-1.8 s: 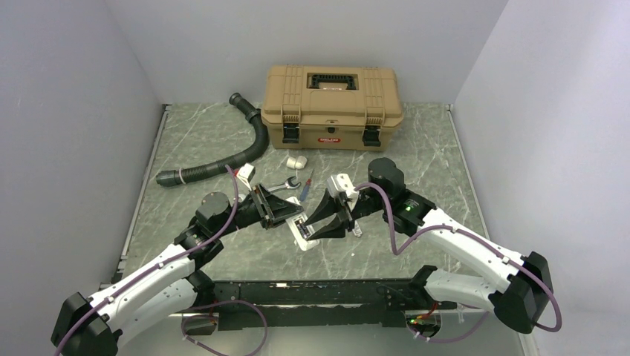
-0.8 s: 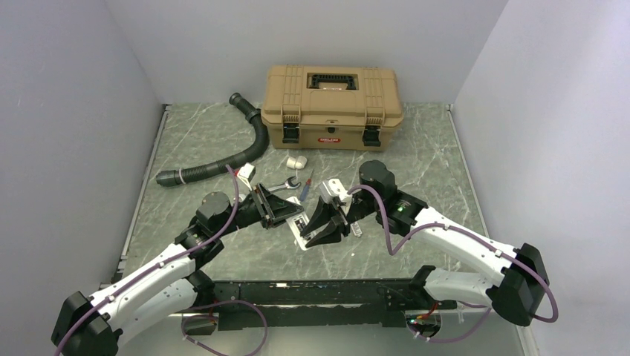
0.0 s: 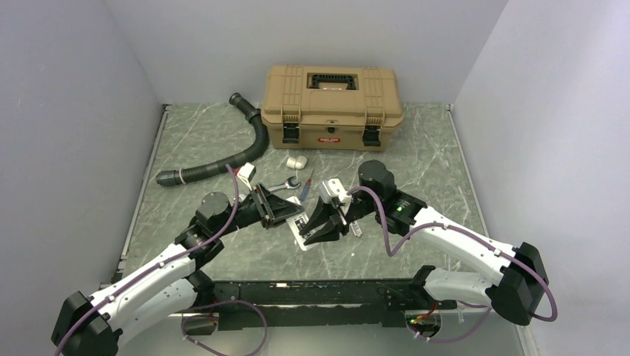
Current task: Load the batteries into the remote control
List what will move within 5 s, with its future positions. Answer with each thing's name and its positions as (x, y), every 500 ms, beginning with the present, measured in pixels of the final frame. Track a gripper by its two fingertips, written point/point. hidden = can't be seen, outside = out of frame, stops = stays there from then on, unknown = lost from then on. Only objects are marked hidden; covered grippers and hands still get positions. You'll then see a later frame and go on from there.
white remote control: (301, 223) (301, 222) (302, 222) (302, 222) (302, 221) (302, 222) (301, 222) (296, 219) (293, 216) stops
robot's left gripper: (302, 209)/(303, 207) (302, 209)/(303, 206) (303, 209)/(304, 206) (305, 208)/(305, 206) (304, 207)/(305, 205) (305, 208)/(305, 206) (304, 208)/(304, 206) (299, 207)/(301, 207) (295, 199)/(297, 200) stops
robot's right gripper: (304, 243)/(300, 234) (302, 240)/(298, 233) (301, 239)/(298, 233) (299, 238)/(297, 233) (298, 237)/(296, 234) (294, 233)/(293, 231) (297, 232)/(294, 225) (310, 217)/(309, 198) (304, 230)/(304, 209) (300, 229)/(302, 211) (297, 223)/(299, 210)

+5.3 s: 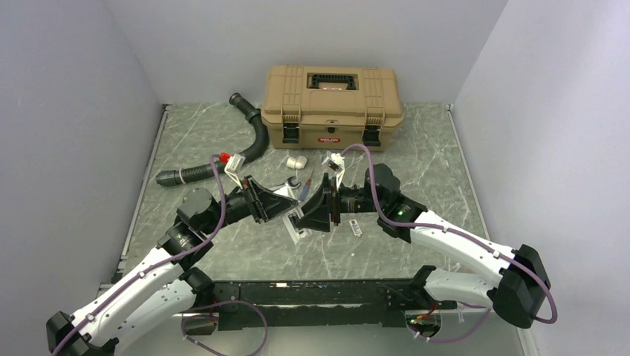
robot's right gripper: (296, 223)/(298, 212) (296, 224)/(298, 212) (295, 225)/(296, 215) (294, 224)/(295, 219) (299, 222)/(301, 206) (328, 208)/(347, 204) (351, 233)/(373, 230) (347, 234)/(365, 230) (345, 232)/(358, 229) stops

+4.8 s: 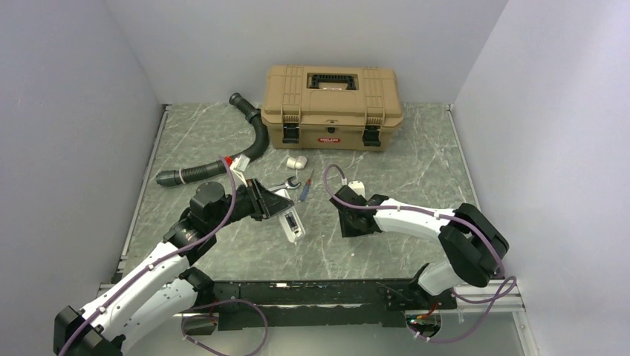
white remote control: (288, 215) (288, 215) (289, 213) (291, 208) (291, 202) (289, 198) stops
small white battery cover: hidden hidden hidden (326, 184) (312, 189) (296, 197) (292, 199) stops
robot's left gripper: (289, 201)/(292, 201) (289, 202)/(293, 201) (289, 201)/(292, 201) (290, 193)/(293, 192) (288, 188)/(291, 187) (286, 184)/(289, 182) stops
robot's right gripper: (347, 232)/(357, 231) (348, 231)/(356, 231) (352, 232)/(358, 231) (340, 210)/(346, 208) (315, 191)/(320, 187) (298, 210)/(302, 205) stops

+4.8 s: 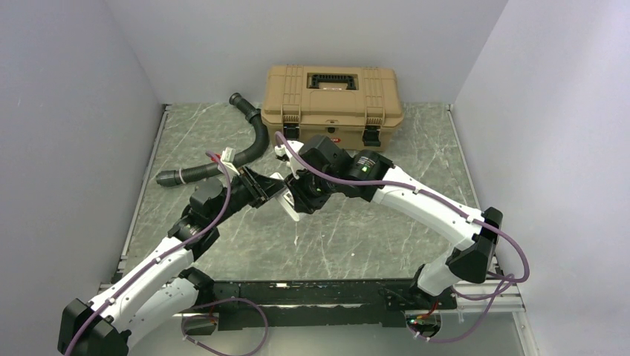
robot's right gripper: (297, 209)/(301, 203) (296, 207)/(301, 202) (296, 207)/(301, 202) (296, 207)/(301, 202) (296, 207)/(301, 202) (295, 208)/(301, 202) (294, 209)/(303, 199) (293, 210)/(304, 198) (289, 209)/(305, 192) (301, 185)/(321, 172) (298, 196)/(317, 186)

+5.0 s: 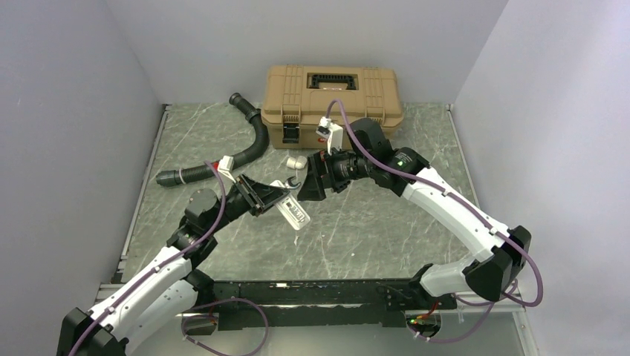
robot's right gripper: (298, 197)/(316, 187) (292, 203)/(308, 195) (291, 205)/(304, 199) (291, 206)/(302, 201) (290, 206)/(301, 201) (290, 207)/(297, 203) (289, 206)/(293, 203) stops

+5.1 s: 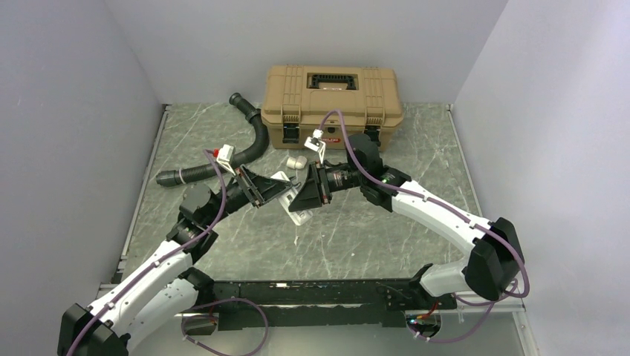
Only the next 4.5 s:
white remote control: (291, 199) (291, 197) (320, 190) hidden hidden hidden hidden (337, 225) stops
robot's left gripper: (290, 183)/(291, 182) (288, 182)/(291, 180) (274, 188)/(286, 181) (258, 197)/(278, 188) (257, 198)/(277, 190) (256, 197)/(276, 189) (256, 197)/(275, 189) (254, 197)/(274, 188) (247, 205)/(268, 195) (230, 206)/(255, 196)
robot's right gripper: (289, 208)/(291, 206) (289, 206)/(291, 204) (306, 192)/(310, 191) (346, 218)/(352, 216) (344, 226)/(351, 223) (342, 227)/(348, 224) (339, 229)/(351, 224) (332, 231)/(351, 222) (324, 234)/(347, 223) (334, 198)/(359, 194)

